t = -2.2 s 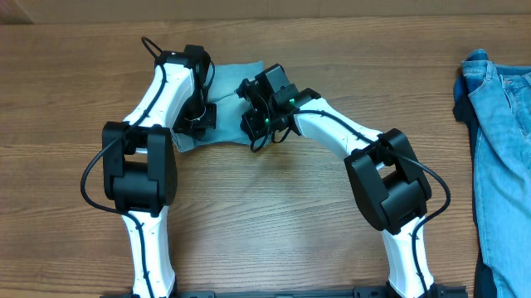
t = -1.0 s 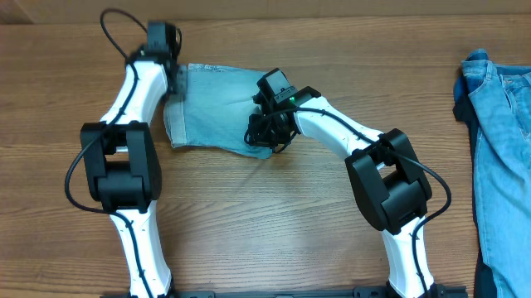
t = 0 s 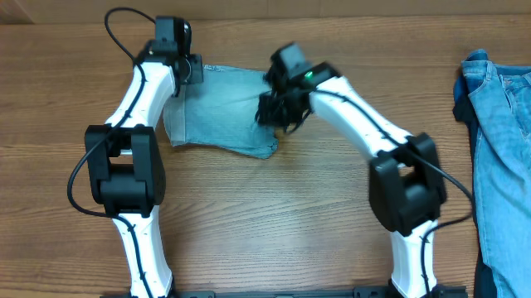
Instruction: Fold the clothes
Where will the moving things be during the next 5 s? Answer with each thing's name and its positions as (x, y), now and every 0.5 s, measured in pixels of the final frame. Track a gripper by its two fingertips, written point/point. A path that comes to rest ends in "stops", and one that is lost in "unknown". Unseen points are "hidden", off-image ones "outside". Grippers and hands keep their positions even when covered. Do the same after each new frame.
folded light blue denim shorts: (220, 109) (221, 111) (223, 113) (225, 117) (227, 120) (228, 122) (228, 123) (231, 118) (234, 111) (235, 107) (233, 107)
robot's left gripper: (187, 73)/(191, 73) (261, 88)/(261, 88) (228, 116)/(228, 116) (253, 129)/(253, 129) (257, 149)/(257, 149) (260, 144)/(260, 144) (257, 93)/(258, 93) (245, 103)/(245, 103) (239, 87)/(239, 87) (231, 78)/(237, 78) (201, 86)/(201, 86)
robot's right gripper: (260, 128)/(260, 128) (274, 77)/(274, 77) (289, 76)/(289, 76) (264, 85)/(264, 85) (265, 89)/(265, 89) (283, 49)/(283, 49) (304, 99)/(304, 99) (278, 128)/(278, 128) (274, 115)/(277, 114) (294, 147)/(295, 146) (287, 101)/(287, 101)

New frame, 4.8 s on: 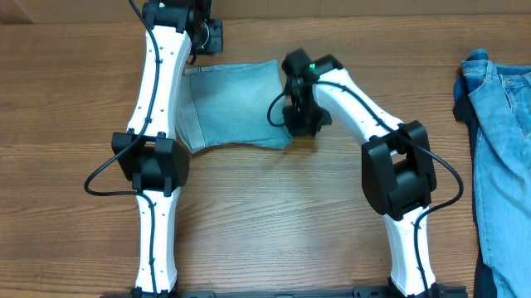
folded light blue denim shorts: (233, 107) (233, 107) (230, 111) (229, 111) (229, 111) (229, 111) (229, 111) (229, 111) (232, 110) (235, 110) (149, 111)
robot's left gripper: (208, 49)/(211, 49) (208, 103)/(208, 103) (209, 130)/(209, 130) (153, 72)/(191, 56) (117, 139)/(165, 112) (159, 135)/(190, 115) (175, 117)/(205, 102) (174, 110)/(205, 97) (182, 109)/(212, 98) (199, 105)/(203, 103) (127, 89)/(132, 85)
robot's right gripper: (298, 133)/(300, 133) (271, 81)/(271, 81) (264, 82)/(268, 82) (356, 56)/(388, 69) (385, 60)/(416, 77) stops

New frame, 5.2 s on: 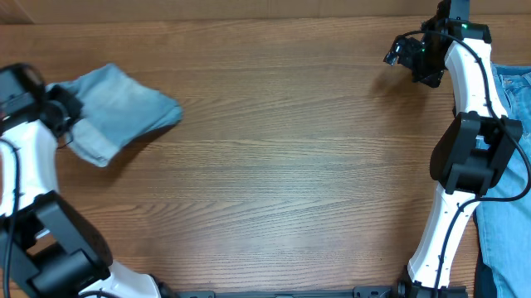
folded light blue denim shorts: (112, 111) (40, 135) (23, 135) (40, 130) (56, 142) (56, 148) (57, 149) (57, 150) (58, 149) (59, 149) (49, 135)
robot's left gripper: (67, 110)/(71, 105) outside outside outside (15, 179)/(16, 168) outside (28, 151)/(28, 151) (47, 184)/(47, 184) (53, 113)/(53, 113) (75, 159)/(75, 159) (76, 153)/(76, 153)

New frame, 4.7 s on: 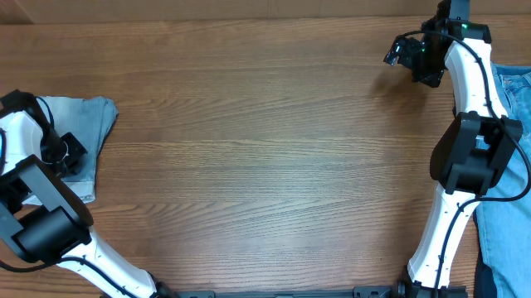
folded light blue denim shorts: (59, 149) (48, 134) (46, 132) (51, 133) (65, 134) (69, 135) (65, 136) (61, 136) (61, 129) (63, 115) (61, 111)
robot's left gripper: (75, 174)/(75, 174) (87, 143)/(87, 143) (30, 140)/(30, 140) (48, 155)/(48, 155) (72, 152)/(72, 152) (56, 165)/(56, 165) (36, 181)/(36, 181) (57, 166)/(57, 166) (65, 140)/(65, 140) (64, 127)/(64, 127) (57, 121)/(59, 120)

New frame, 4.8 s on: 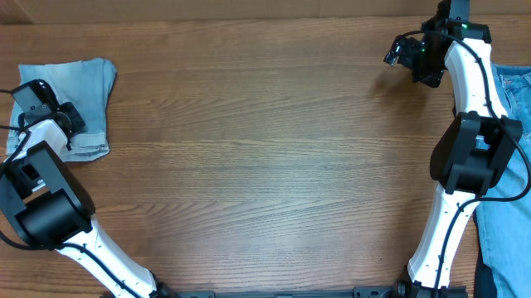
robot's left gripper: (59, 122)/(59, 122) (24, 52)/(74, 34) (74, 81)/(126, 69) (77, 88)/(129, 77) (78, 89)/(129, 77) (78, 89)/(129, 77) (78, 89)/(129, 77) (78, 89)/(129, 77) (78, 89)/(129, 77) (78, 89)/(129, 77) (71, 148)/(128, 133)
robot's right gripper: (385, 60)/(416, 77) (385, 60)/(416, 77) (385, 60)/(416, 77) (385, 59)/(415, 76) (487, 99)/outside (441, 162)/(498, 168) (397, 157)/(441, 158) (391, 163)/(431, 169) stops

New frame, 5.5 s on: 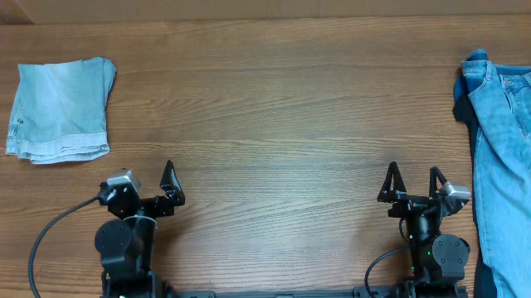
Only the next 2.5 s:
robot's left gripper: (128, 171)/(170, 162) (131, 179)/(176, 173) stops

